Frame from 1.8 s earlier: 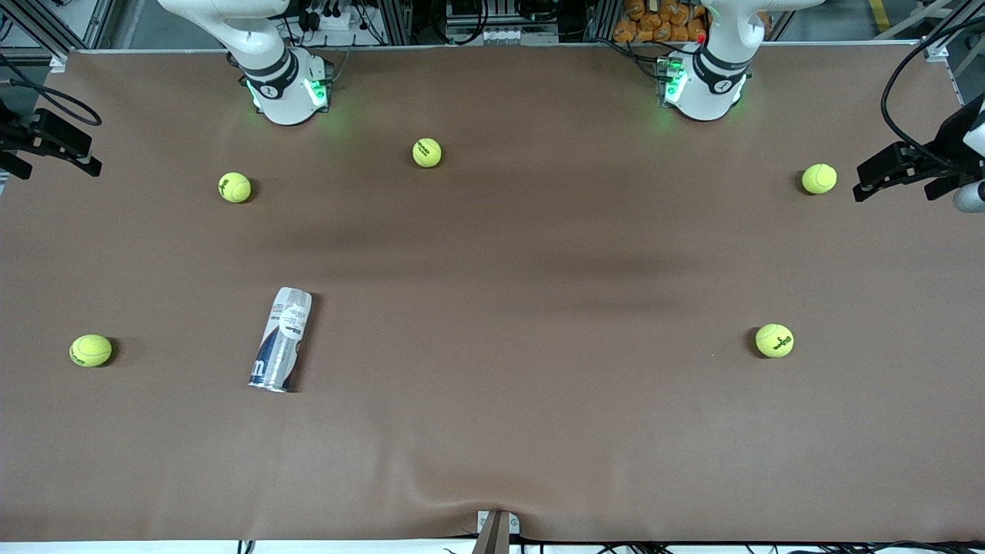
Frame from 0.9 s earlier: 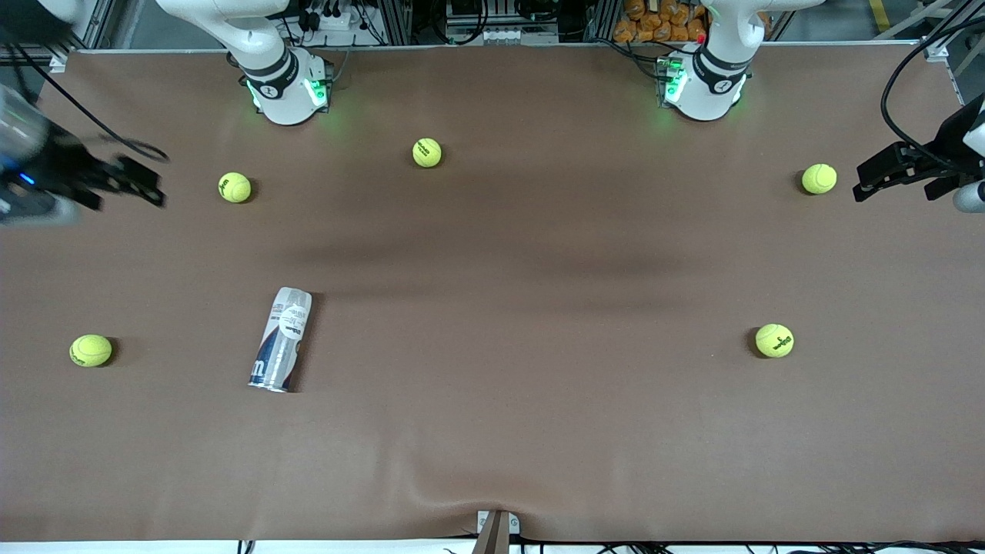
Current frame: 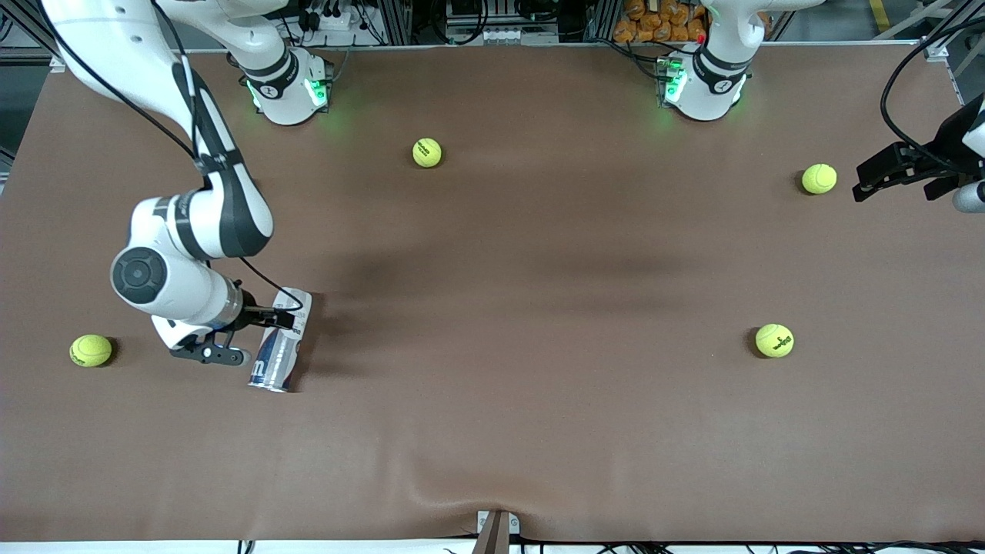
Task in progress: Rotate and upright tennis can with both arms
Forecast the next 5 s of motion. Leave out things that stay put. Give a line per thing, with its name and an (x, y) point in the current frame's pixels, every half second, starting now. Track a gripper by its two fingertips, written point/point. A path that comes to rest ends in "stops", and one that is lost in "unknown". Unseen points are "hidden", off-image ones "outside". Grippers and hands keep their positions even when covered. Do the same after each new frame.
white and blue tennis can: (280, 339) (280, 339) (280, 339) (324, 345) (406, 326) (490, 279) (518, 266) (517, 264) (517, 253) (517, 236) (516, 215)
robot's left gripper: (858, 197)/(924, 194) (858, 197)/(924, 194) (858, 197)/(923, 194) (857, 197)/(922, 194) (856, 197)/(922, 195) (853, 197)/(918, 197) (819, 207)/(876, 212) (776, 227)/(824, 238) (748, 250)/(782, 263) (692, 260)/(714, 271) (650, 242)/(666, 251)
robot's right gripper: (242, 317)/(285, 323) (255, 330)/(296, 335) (261, 334)/(297, 339) (293, 342)/(327, 340) (405, 325)/(433, 304) (508, 285)/(511, 258) (514, 281)/(513, 253) (524, 275)/(524, 242) (412, 266)/(435, 225) (164, 265)/(229, 232) (74, 212)/(150, 206)

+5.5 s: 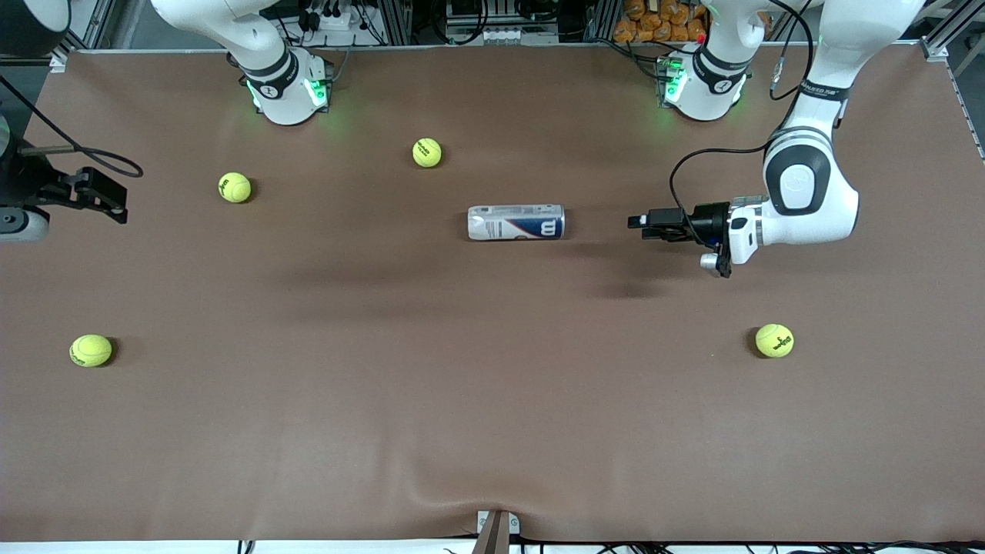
robot's left gripper: (628, 224)/(642, 234) (613, 216)/(623, 227) (592, 218)/(600, 228) (568, 216)/(575, 224) (565, 213)/(572, 219) (551, 213)/(558, 219) (546, 221)/(548, 223) (540, 229)/(541, 230) (526, 220)/(527, 220) (526, 216)/(527, 216) (509, 206)/(511, 206)
robot's right gripper: (51, 221)/(122, 217) (71, 237)/(132, 233) (77, 234)/(137, 229) (72, 229)/(133, 224) (77, 229)/(139, 223) (81, 229)/(143, 222) (79, 225)/(141, 219) (75, 225)/(137, 219) stops

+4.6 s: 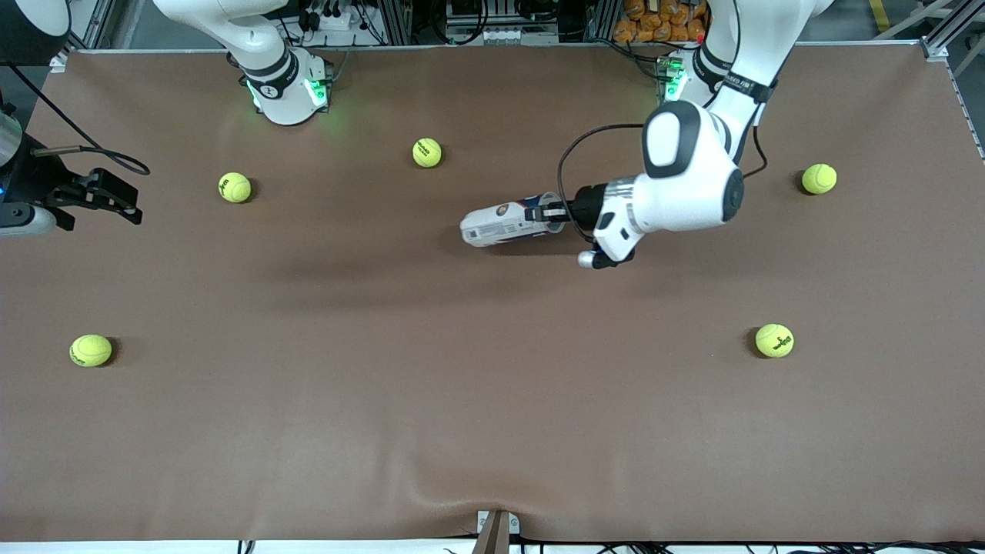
robot's left gripper: (526, 215)/(527, 215) (506, 205)/(508, 205) (497, 206)/(499, 205) (491, 211)/(493, 210) (491, 214)/(494, 212) (477, 217)/(496, 211) (466, 217)/(510, 204) (493, 240)/(539, 222) (562, 286)/(611, 271) (661, 312)/(715, 301) (735, 302)/(794, 294)

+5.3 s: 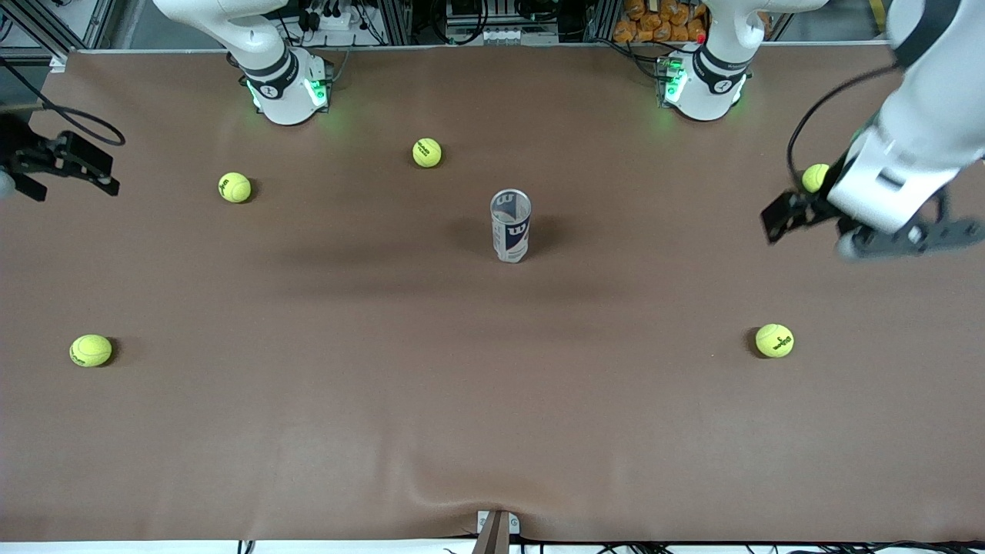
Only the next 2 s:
robot's left gripper: (772, 237)/(838, 230) (835, 179)/(902, 172) (855, 152)/(925, 145) (863, 174)/(930, 170) (859, 181)/(924, 175)
robot's right gripper: (49, 196)/(115, 190) (47, 178)/(115, 172) stops

